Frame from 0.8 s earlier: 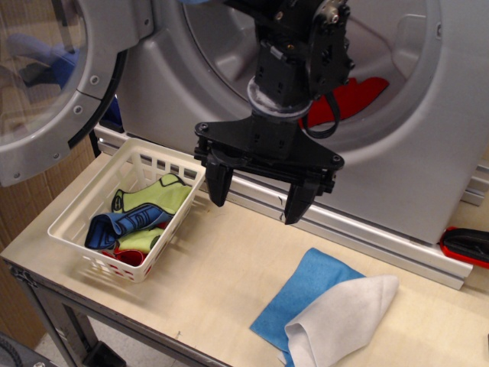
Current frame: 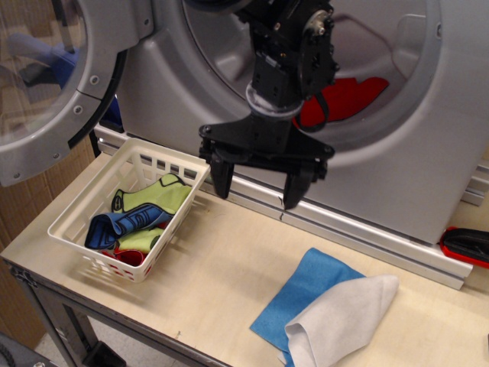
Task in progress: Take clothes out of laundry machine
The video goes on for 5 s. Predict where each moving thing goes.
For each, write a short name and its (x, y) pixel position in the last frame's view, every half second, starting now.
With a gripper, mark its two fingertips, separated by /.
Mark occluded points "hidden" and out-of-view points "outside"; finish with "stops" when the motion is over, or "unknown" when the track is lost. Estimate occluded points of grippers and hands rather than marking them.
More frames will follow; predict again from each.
red cloth: (319, 102) (319, 102) (319, 102) (319, 102) (321, 102) (323, 103) (323, 106) (322, 110) (302, 127) (226, 165) (167, 195)
black robot gripper: (222, 197)/(289, 209) (237, 158)/(298, 165) (250, 114)/(307, 120) (257, 92)/(311, 96) (269, 92)/(319, 94) (280, 95)/(325, 96) (282, 100)/(313, 101) (284, 104)/(301, 105) (261, 117)/(269, 118) (186, 142)/(194, 142) (125, 170)/(133, 171)

